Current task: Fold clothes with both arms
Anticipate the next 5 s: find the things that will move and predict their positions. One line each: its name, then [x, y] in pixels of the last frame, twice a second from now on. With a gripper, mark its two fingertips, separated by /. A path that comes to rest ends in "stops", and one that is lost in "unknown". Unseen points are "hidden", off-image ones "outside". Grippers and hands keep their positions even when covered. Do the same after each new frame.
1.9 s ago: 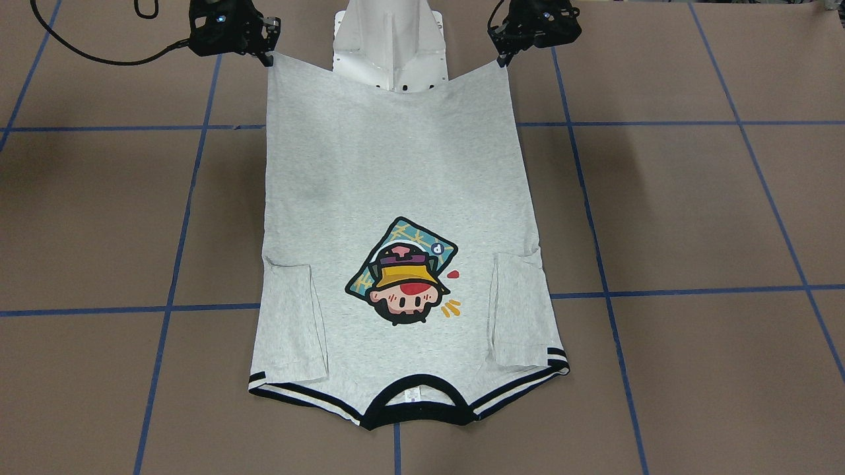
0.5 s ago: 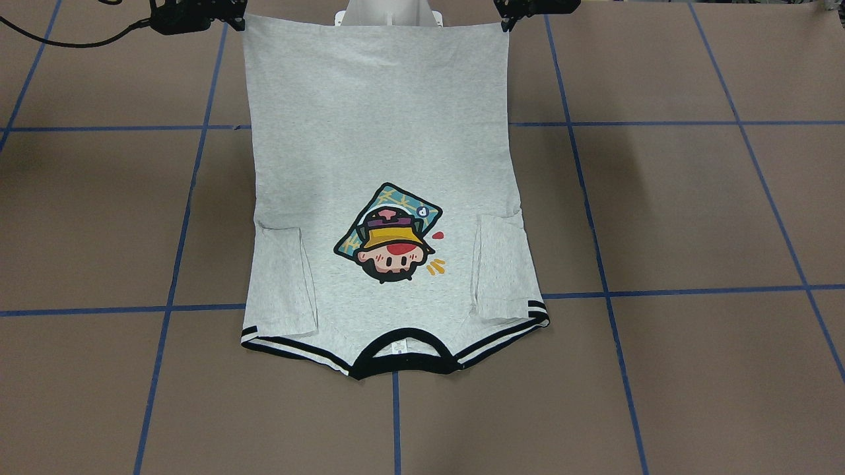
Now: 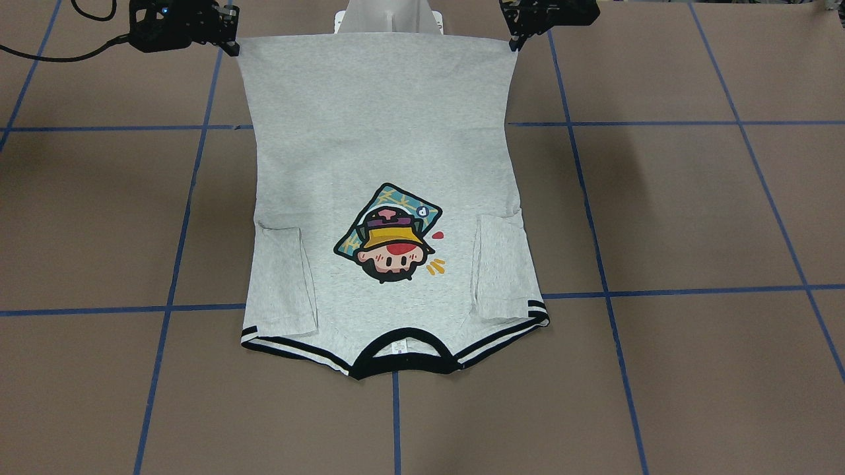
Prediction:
grey printed T-shirt: [387, 202] [390, 227] [392, 250] [392, 261] [393, 266] [394, 270] stops
robot's left gripper: [513, 49]/[512, 49] [540, 81]/[539, 81] [544, 132]/[542, 133] [547, 161]/[546, 161] [562, 184]/[561, 184] [562, 226]/[560, 226] [569, 266]/[568, 266] [568, 283]/[566, 283] [570, 287]/[569, 287] [564, 287]/[563, 288] [563, 286]/[557, 289]
robot's right gripper: [237, 53]/[235, 53] [234, 106]/[232, 106] [227, 168]/[226, 168] [224, 209]/[223, 209] [225, 236]/[224, 235] [221, 272]/[220, 272] [232, 298]/[230, 298] [237, 317]/[236, 317] stops

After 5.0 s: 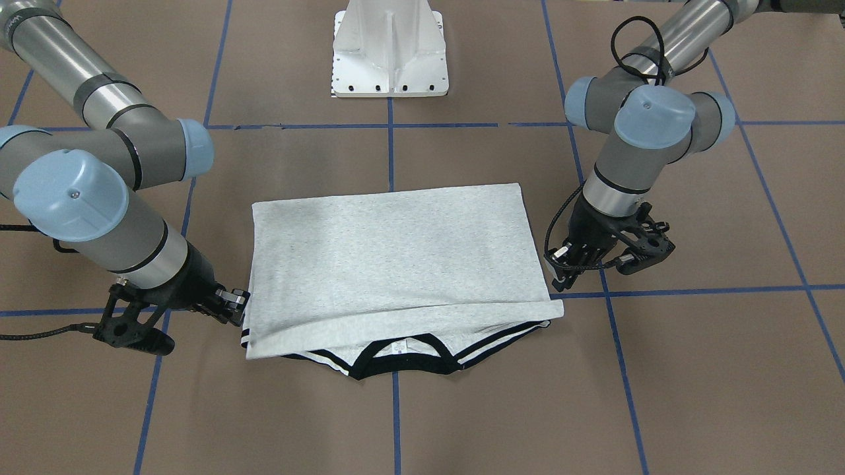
grey printed T-shirt: [395, 276] [395, 276] [395, 276] [395, 276] [395, 276] [392, 274] [361, 251] [330, 229] [312, 205] [295, 181] [281, 161]
robot's left gripper: [563, 286]/[556, 289] [576, 280]/[547, 291] [581, 270]/[542, 284] [580, 263]/[540, 276] [580, 262]/[540, 275] [580, 262]/[540, 275] [580, 262]/[540, 275] [579, 262]/[539, 275] [576, 261]/[536, 273] [572, 257]/[532, 269] [518, 221]/[478, 228]
robot's right gripper: [238, 320]/[233, 320] [257, 316]/[211, 310] [254, 247]/[206, 246] [276, 210]/[232, 209] [280, 212]/[243, 211] [269, 215]/[257, 215] [250, 201]/[250, 201] [205, 145]/[204, 145] [196, 74]/[195, 74] [209, 45]/[195, 47] [238, 65]/[196, 72]

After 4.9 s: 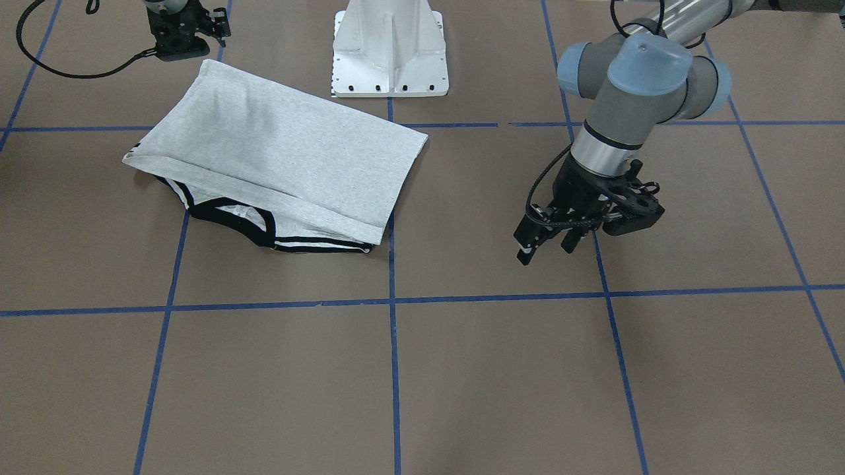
grey printed T-shirt: [281, 161] [281, 161] [281, 161] [281, 161] [281, 161] [281, 161] [283, 163] [303, 177] [344, 204] [375, 237] [389, 265]
robot's left gripper: [535, 233]/[495, 240] [451, 159]/[416, 168] [435, 131]/[403, 142] [434, 131]/[403, 142] [429, 136]/[407, 144] [423, 138]/[410, 143] [416, 139]/[415, 139] [433, 163]/[432, 163] [472, 210]/[471, 210] [507, 274]/[506, 274] [495, 351]/[493, 352]
robot's right gripper: [237, 58]/[197, 65] [228, 93]/[183, 100] [226, 110]/[181, 115] [227, 110]/[181, 116] [226, 111]/[181, 117] [226, 112]/[180, 117] [225, 113]/[179, 118] [224, 117]/[178, 123] [236, 126]/[190, 132] stops

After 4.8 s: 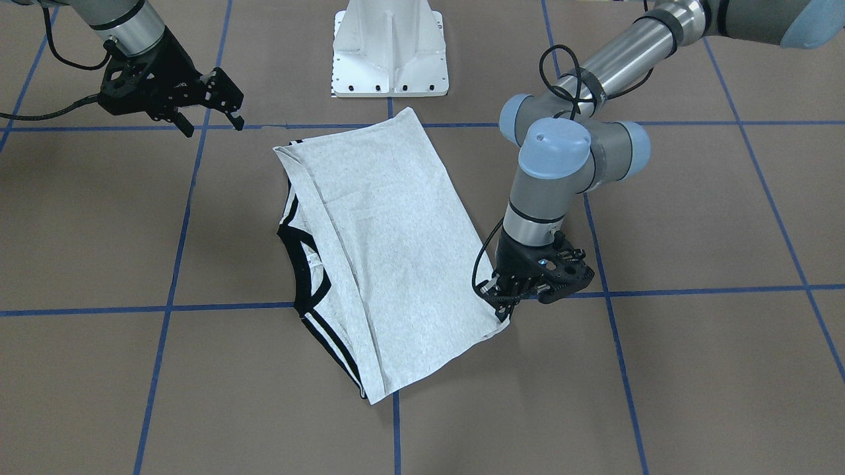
grey printed T-shirt: [387, 257] [391, 273] [395, 288] stops
robot's left gripper: [503, 314]/[502, 315] [480, 380]/[478, 380] [497, 390]/[473, 397] [543, 351]/[497, 361] [551, 280]/[504, 285] [553, 261]/[506, 264] [548, 258]/[502, 261] [547, 257]/[501, 260] [546, 257]/[500, 260] [538, 253]/[492, 256] [526, 248]/[481, 251]
robot's right gripper: [241, 129]/[194, 135] [241, 129]/[194, 136] [251, 146]/[204, 152] [299, 177]/[249, 181] [350, 203]/[302, 208] [357, 203]/[312, 208] [348, 201]/[303, 205] [342, 201]/[298, 205] [339, 202]/[296, 206] [328, 201]/[283, 205] [292, 202]/[245, 206]

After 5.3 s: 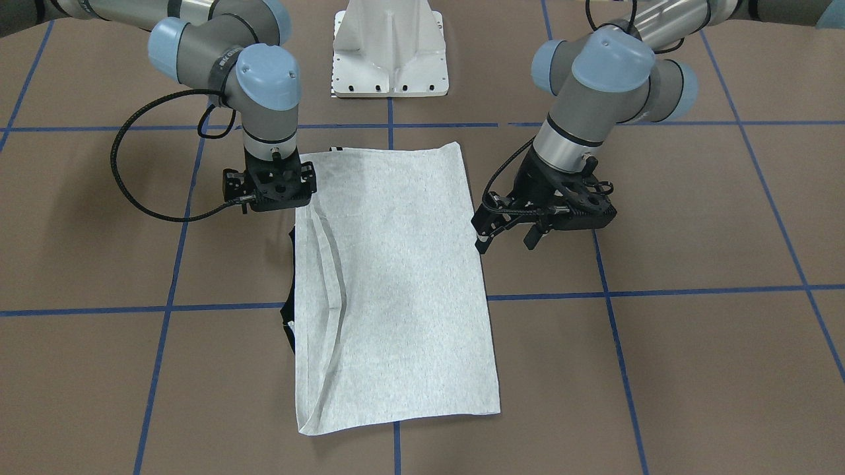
robot's left gripper: [526, 248]/[481, 251] [527, 249]/[482, 253] [529, 250]/[484, 254] [525, 249]/[481, 252] [515, 242]/[471, 245] [489, 190]/[451, 194] [465, 134]/[435, 143] [461, 137]/[436, 148] [461, 146]/[441, 155] [456, 151]/[441, 157] [455, 154]/[442, 159]
robot's right gripper: [296, 205]/[247, 211] [333, 237]/[286, 245] [337, 254]/[291, 262] [302, 267]/[254, 275] [257, 261]/[205, 273] [275, 229]/[223, 241] [296, 197]/[248, 208] [304, 192]/[256, 202] stops

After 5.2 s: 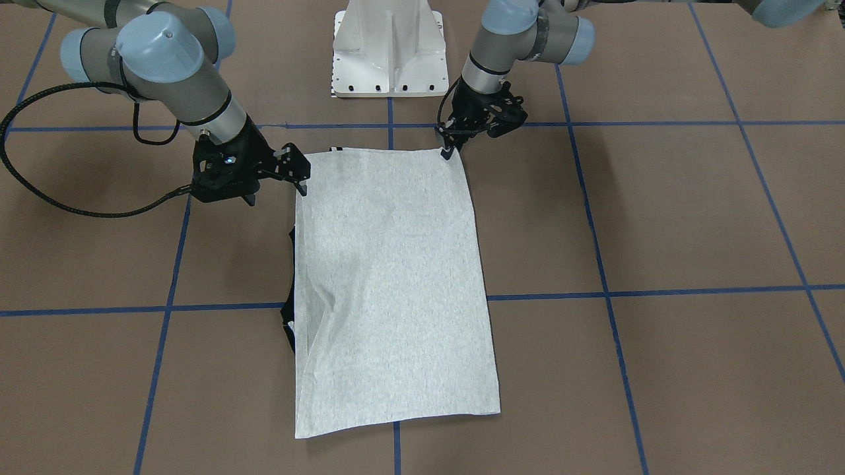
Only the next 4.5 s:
robot's left gripper: [453, 154]/[443, 159] [446, 153]/[445, 154] [441, 147]/[439, 148] stops
robot's right gripper: [304, 193]/[256, 203] [307, 191]/[260, 201] [332, 183]/[288, 185] [349, 174]/[309, 163] [346, 167]/[308, 150] [341, 167]/[305, 150] [341, 168]/[304, 151] [341, 166]/[306, 150] [341, 165]/[311, 152] [339, 163]/[318, 154]

